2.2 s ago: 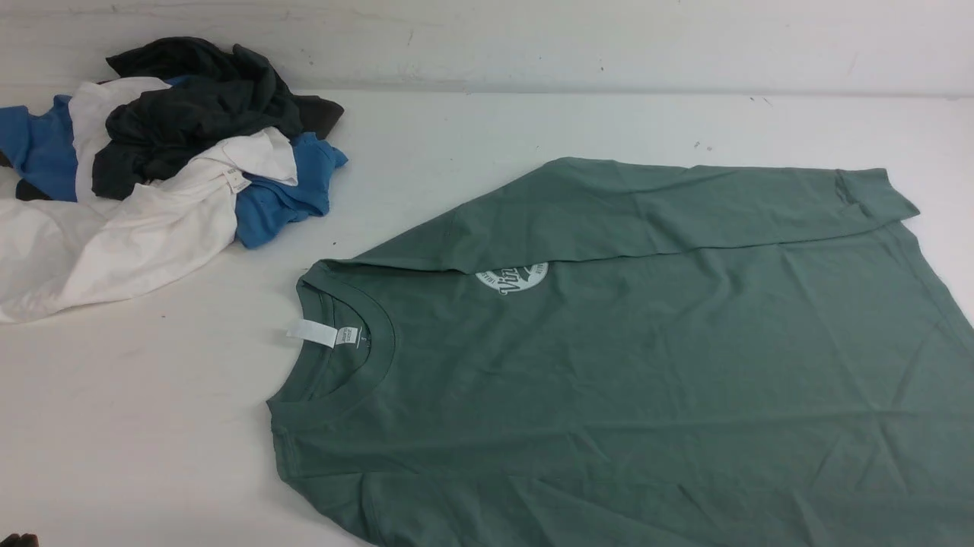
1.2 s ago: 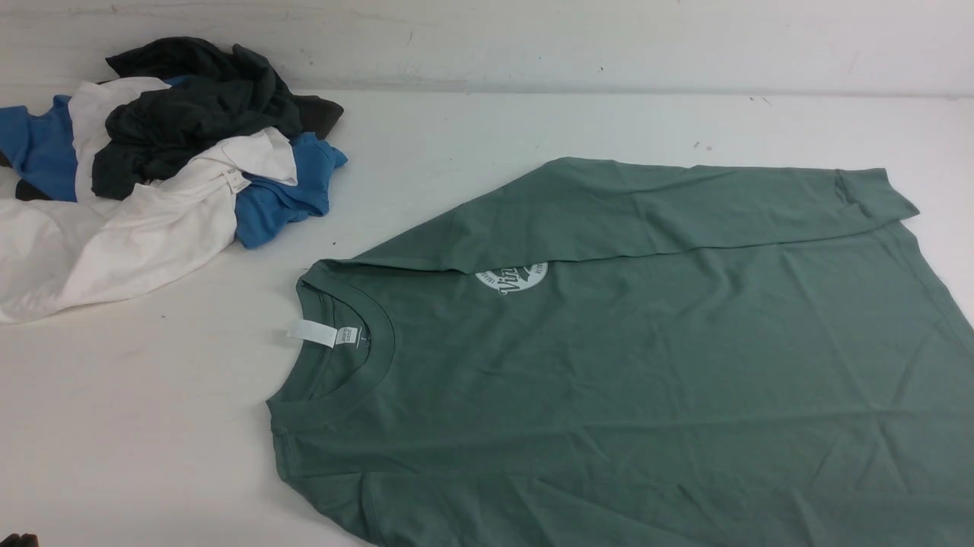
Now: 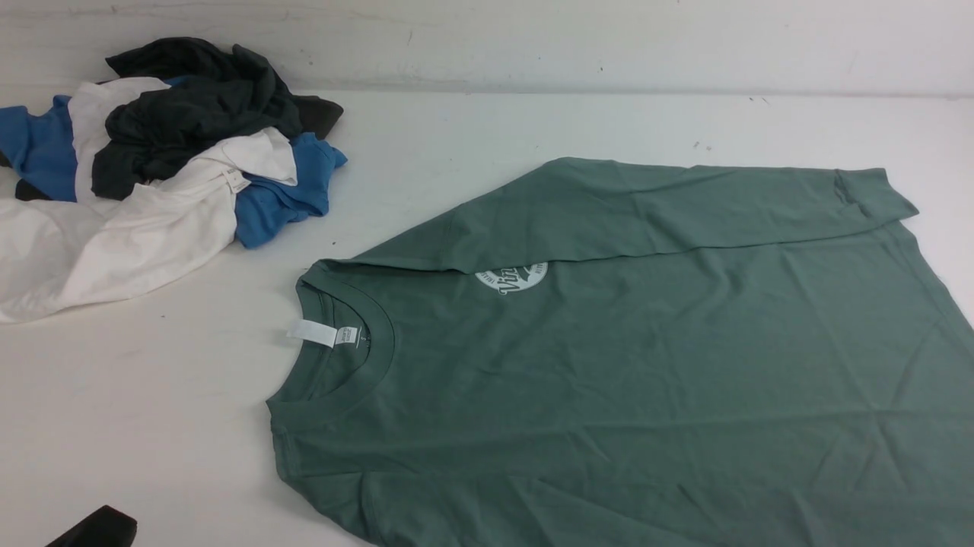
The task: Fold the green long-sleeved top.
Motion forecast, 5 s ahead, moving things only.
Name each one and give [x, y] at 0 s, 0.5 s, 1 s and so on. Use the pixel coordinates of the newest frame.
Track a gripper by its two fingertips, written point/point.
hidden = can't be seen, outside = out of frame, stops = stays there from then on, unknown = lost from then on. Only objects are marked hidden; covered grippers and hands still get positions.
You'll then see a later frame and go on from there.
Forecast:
green long-sleeved top: [667, 380] [667, 380] [667, 380] [667, 380] [667, 380] [667, 380] [667, 380] [671, 371] [674, 364] [674, 363] [680, 359]
robot's left gripper: [119, 524]/[119, 524] [123, 421]/[123, 421] outside outside outside outside outside outside outside outside [252, 538]/[252, 538]
robot's right gripper: outside outside outside outside outside outside outside outside [909, 231]/[937, 229] [902, 178]/[949, 188] [878, 196]/[918, 205]

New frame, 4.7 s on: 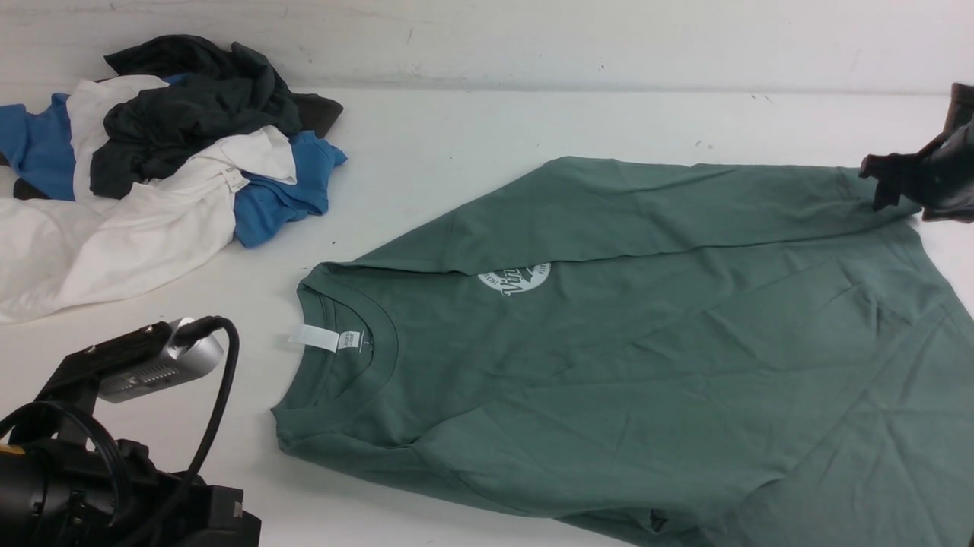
green long-sleeved top: [674, 363] [685, 356] [696, 349] [696, 352] [696, 354] [696, 354] [697, 349] [698, 354] stops
robot's left gripper: [251, 538]/[251, 538] [252, 541]/[252, 541] outside outside outside outside [248, 544]/[248, 544] [248, 542]/[248, 542] [248, 540]/[248, 540] [241, 475]/[255, 473] [254, 412]/[273, 408]
robot's right gripper: [883, 202]/[926, 212] [888, 199]/[907, 204] [939, 154]/[944, 154] [913, 211]/[931, 212] [911, 198]/[943, 198] [924, 207]/[928, 207] [952, 147]/[955, 147] outside outside outside outside

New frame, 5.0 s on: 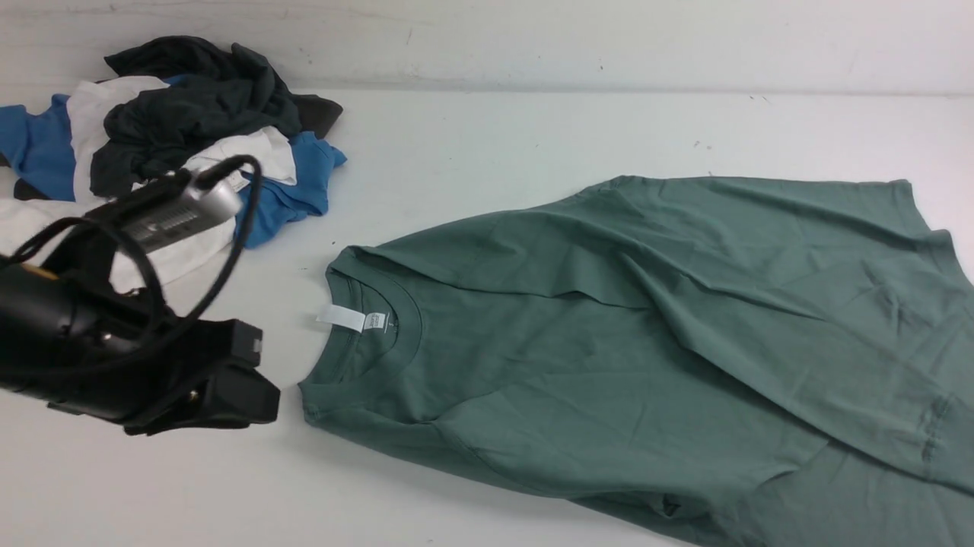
green long-sleeved top: [699, 362] [699, 362] [699, 362] [695, 363] [694, 363] [694, 363] [679, 367] [641, 375] [571, 387] [540, 392] [528, 397]
robot's left gripper: [254, 412]/[273, 408] [413, 405]/[437, 413] [440, 436]/[480, 452] [430, 476]/[430, 476] [307, 465]/[307, 465] [314, 455]/[344, 450] [328, 459]/[382, 443] [307, 454]/[310, 453] [123, 453]/[128, 452] [118, 454]/[123, 453] [101, 481]/[105, 481]
robot's right gripper: outside outside outside outside [901, 422]/[962, 420] [899, 411]/[960, 409] [895, 401]/[956, 398] [900, 426]/[961, 424] outside outside outside

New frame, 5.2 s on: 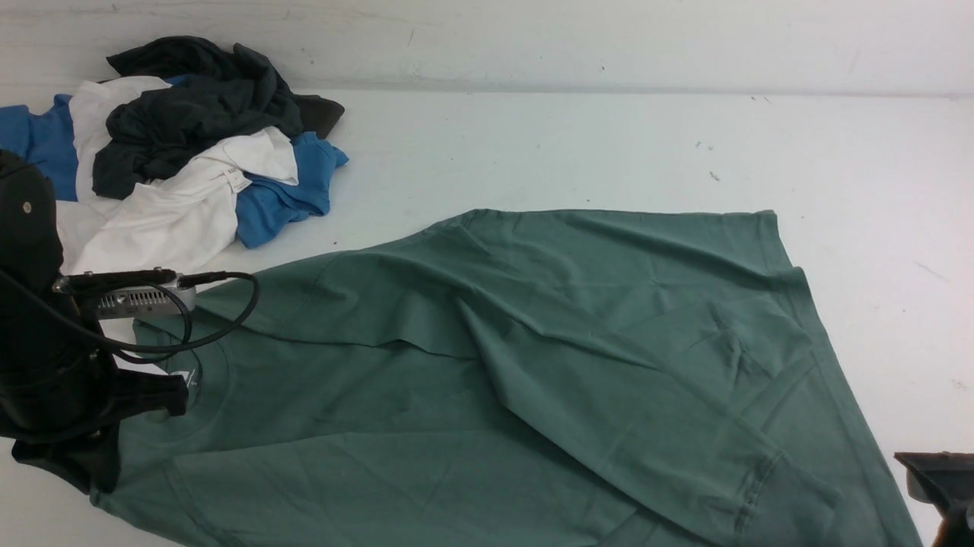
green long-sleeved top: [521, 400] [515, 402] [514, 403] [514, 403] [514, 403] [514, 402] [510, 401] [502, 357] [497, 318] [493, 282] [487, 256]
robot's left gripper: [98, 479]/[102, 479] [71, 502]/[112, 498] outside outside outside outside [140, 526]/[142, 526] [180, 356]/[182, 356] [235, 272]/[237, 271] [253, 250]/[254, 250] [272, 243]/[274, 242]
robot's right gripper: outside outside outside outside outside outside outside [924, 320]/[933, 319] [792, 185]/[799, 185] [761, 190]/[767, 191] [749, 142]/[758, 141]

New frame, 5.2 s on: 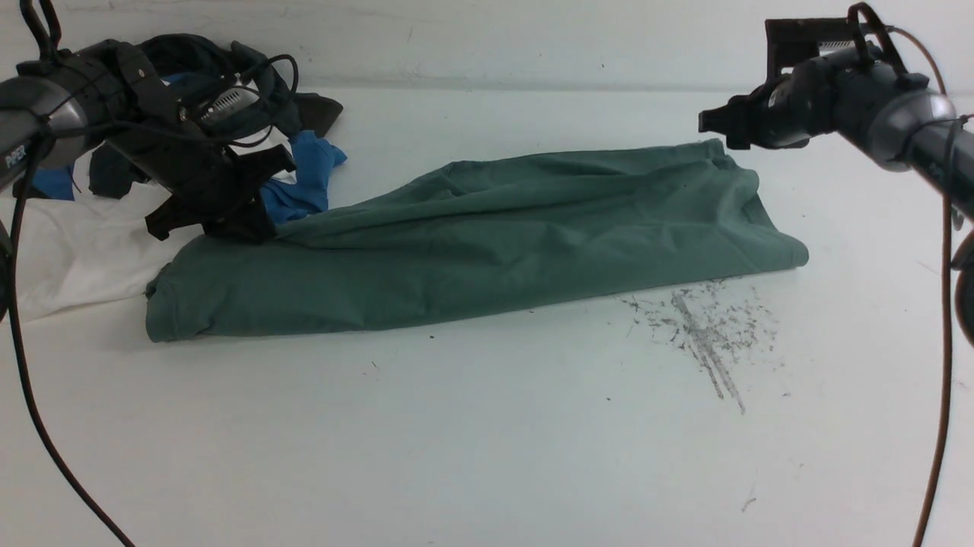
green long-sleeved top: [484, 245] [484, 245] [484, 245] [573, 294] [645, 334] stops
robot's left gripper: [265, 232]/[274, 227] [217, 170]/[263, 150] [216, 184]/[263, 167] [241, 156]/[261, 148] [210, 270]/[210, 270] [221, 293]/[221, 293] [234, 300]/[234, 300] stops
robot's right gripper: [733, 131]/[765, 130] [772, 162]/[827, 165] [759, 249]/[802, 256] [837, 309]/[838, 310] outside [815, 232]/[861, 231] [693, 249]/[726, 239] [713, 226]/[748, 216] [690, 280]/[720, 270] [685, 271]/[686, 271] [699, 248]/[707, 247]

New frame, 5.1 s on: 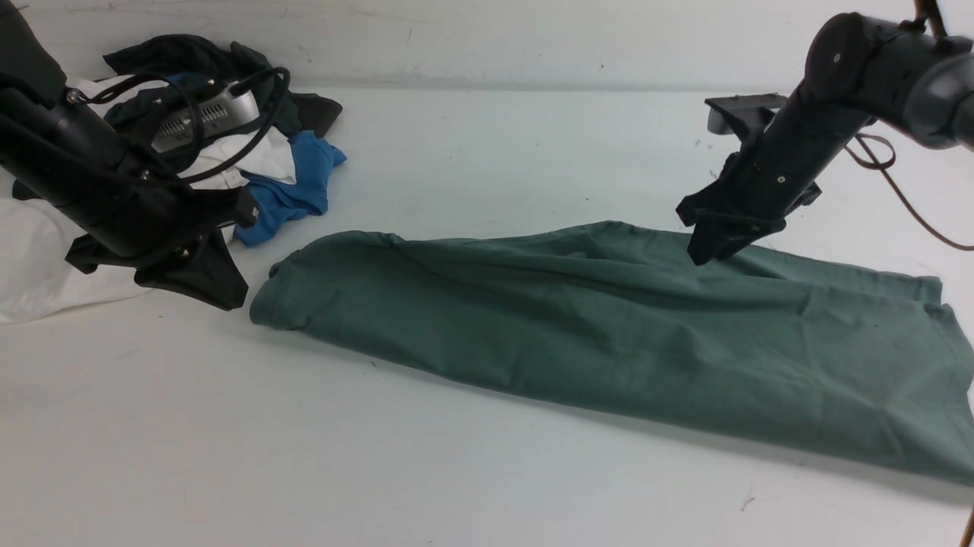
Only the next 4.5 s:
green long-sleeved top: [648, 334] [648, 334] [648, 334] [648, 334] [648, 334] [648, 334] [646, 327] [638, 305] stops
robot's left gripper: [239, 298]/[239, 298] [245, 288]/[245, 288] [246, 288]/[246, 288] [246, 289]/[246, 289] [246, 286]/[246, 286] [246, 285]/[246, 285] [246, 289]/[246, 289] [250, 288]/[250, 288] [251, 281]/[251, 281] [251, 279]/[251, 279]
robot's right gripper: [692, 256]/[710, 252] [649, 294]/[686, 281] [665, 283]/[665, 283] [699, 250]/[713, 246] [691, 314]/[732, 298] [695, 321]/[729, 303] [713, 275]/[714, 274] [718, 228]/[725, 223] [780, 171]/[826, 152] [872, 226]/[915, 231]

